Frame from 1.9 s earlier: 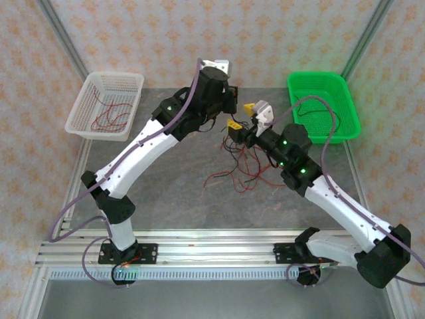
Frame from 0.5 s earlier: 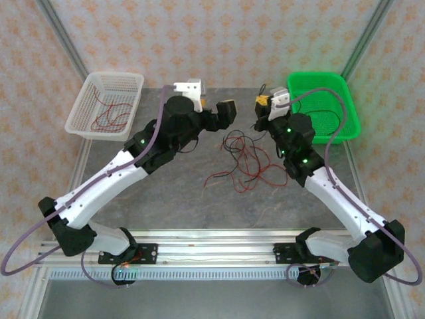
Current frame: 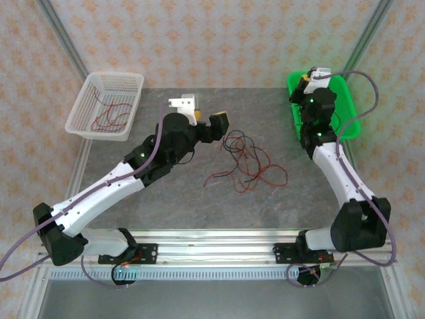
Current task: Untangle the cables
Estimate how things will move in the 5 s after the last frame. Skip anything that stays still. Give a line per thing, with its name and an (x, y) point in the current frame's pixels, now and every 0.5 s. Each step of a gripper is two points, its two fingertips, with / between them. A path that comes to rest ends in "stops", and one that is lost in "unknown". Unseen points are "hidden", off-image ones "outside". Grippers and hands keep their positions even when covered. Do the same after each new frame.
black cable: (307, 94) (318, 97) (309, 112) stops
red cable: (244, 167) (244, 167) (244, 167) (244, 167) (244, 167) (246, 166) (246, 164) (242, 159) (239, 150) (231, 135) (205, 106)
robot's left gripper: (199, 113)/(223, 113) (189, 120)/(212, 120) (188, 124)/(212, 123) (195, 137)/(218, 137) (220, 176)/(237, 177) (227, 186)/(236, 187) (235, 175)/(235, 175) (233, 160)/(233, 160) (229, 147)/(229, 147) (227, 126)/(227, 126) (189, 79)/(189, 79)
robot's right gripper: (307, 77)/(307, 77) (326, 78)/(326, 78) (308, 102)/(310, 103) (305, 111)/(315, 115) (304, 108)/(317, 112) (303, 121)/(316, 125) (290, 134)/(300, 137) (253, 146)/(263, 148) (247, 155)/(256, 157) (243, 167)/(251, 170) (244, 169)/(252, 171)

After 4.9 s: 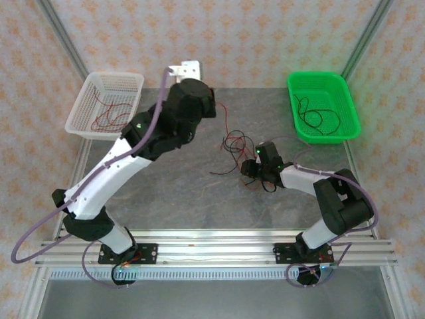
red cable: (218, 113) (153, 80) (109, 60) (89, 66) (76, 78) (91, 93) (106, 106) (110, 110) stops
robot's left gripper: (201, 87)/(201, 87) (160, 67)/(160, 67) (117, 49)/(117, 49) (79, 56)/(79, 56) (83, 76)/(83, 76) (103, 98)/(103, 98) (103, 106)/(108, 103) (101, 107)/(116, 97) (103, 86)/(119, 74) (140, 77)/(157, 72) (186, 77)/(203, 76)
robot's right gripper: (244, 168)/(252, 170) (242, 164)/(251, 165) (239, 162)/(248, 162) (240, 164)/(249, 164) (241, 168)/(250, 169) (241, 170)/(250, 170) (241, 170)/(250, 170) (242, 170)/(251, 171) (247, 172)/(257, 173) (245, 165)/(250, 165) (248, 152)/(248, 152)

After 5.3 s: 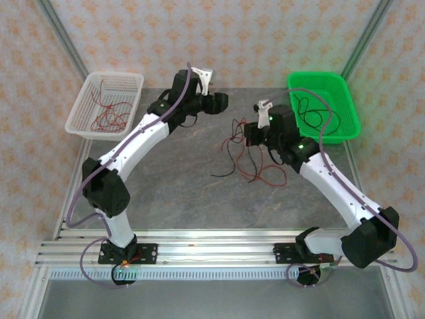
red cable: (245, 150) (243, 133) (246, 134) (239, 124) (242, 112) (251, 102) (268, 93) (265, 93) (267, 90) (284, 80) (330, 57)
black cable: (238, 133) (229, 132) (229, 135) (225, 140) (223, 145) (228, 144) (236, 143) (234, 142) (232, 142) (226, 141) (216, 139)
robot's left gripper: (210, 95)/(225, 98) (218, 109)/(232, 117) (224, 111)/(236, 119) (227, 121)/(235, 125) (216, 139)/(224, 142) (209, 148)/(217, 150) (203, 154)/(211, 156) (218, 133)/(236, 144) (221, 137)/(233, 146) (222, 140)/(222, 140) (198, 137)/(198, 137)
robot's right gripper: (246, 127)/(246, 127) (246, 117)/(246, 117) (242, 117)/(242, 117) (248, 108)/(248, 108) (263, 87)/(263, 87) (278, 72)/(278, 72) (310, 51)/(310, 51) (296, 60)/(296, 60) (302, 55)/(302, 55) (313, 53)/(313, 53) (374, 38)/(374, 38)

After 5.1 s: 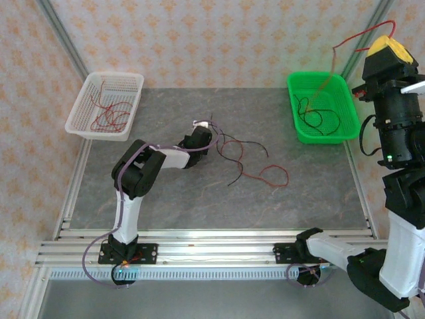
red cable: (342, 51) (339, 57) (267, 82) (252, 93) (245, 102) (239, 112) (226, 112) (200, 82) (175, 69) (145, 56) (106, 50)
robot's left gripper: (197, 138)/(197, 138) (194, 119)/(206, 122) (209, 114)/(222, 122) (218, 103)/(232, 117) (228, 105)/(239, 117) (229, 106)/(229, 106) (211, 94)/(211, 94) (178, 69)/(178, 69) (160, 58)/(160, 58) (124, 44)/(124, 44) (86, 42)/(86, 42)
robot's right gripper: (378, 36)/(378, 36) (345, 47)/(345, 47) (280, 66)/(280, 66) (257, 87)/(257, 87) (251, 95)/(251, 95) (260, 97)/(260, 97) (256, 118)/(256, 118) (256, 133)/(266, 127) (254, 142)/(263, 138) (252, 147)/(260, 143) (250, 150)/(258, 146)

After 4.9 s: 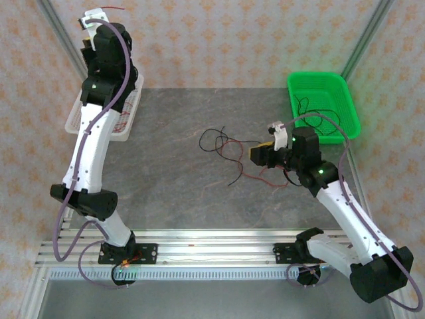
red cable: (111, 45) (92, 62) (98, 83) (104, 104) (109, 110) (112, 112) stops
robot's left gripper: (89, 40)/(89, 40) (76, 58)/(76, 58) (71, 75)/(71, 75) (84, 97)/(84, 97) (104, 114)/(104, 114) (107, 120)/(116, 113) (103, 103)/(116, 93) (122, 79)/(139, 69) (168, 74)/(188, 72) (171, 88)/(193, 88) (175, 111)/(196, 113)
robot's right gripper: (250, 150)/(258, 147) (249, 151)/(258, 148) (250, 151)/(259, 148) (250, 153)/(259, 151) (248, 154)/(256, 153) (243, 154)/(252, 152) (242, 152)/(251, 151) (232, 150)/(242, 150) (215, 143)/(223, 143) (213, 145)/(219, 145) (215, 139)/(215, 139)

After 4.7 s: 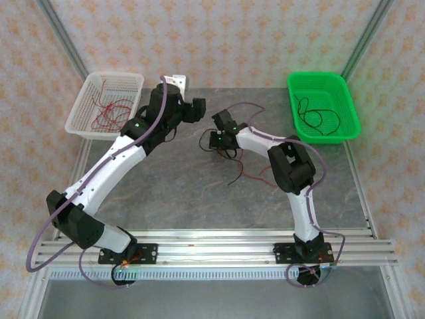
black cable: (237, 150) (234, 139) (234, 131) (237, 116) (268, 101) (303, 90) (321, 96) (320, 111) (315, 117) stops
robot's left gripper: (177, 98)/(199, 100) (173, 122)/(193, 123) (173, 131)/(191, 131) (194, 143)/(209, 147) (201, 144)/(216, 149) (191, 134)/(208, 139) (185, 135)/(202, 139) (182, 138)/(199, 143) (174, 143)/(191, 144) (175, 140)/(193, 142) (176, 144)/(194, 145)
robot's right gripper: (215, 144)/(215, 144) (216, 124)/(216, 124) (221, 108)/(221, 108) (224, 90)/(224, 90) (237, 76)/(237, 76) (304, 59)/(304, 59) (317, 69)/(317, 69) (315, 86)/(315, 86) (309, 110)/(309, 110) (313, 93)/(313, 93) (306, 102)/(313, 106)

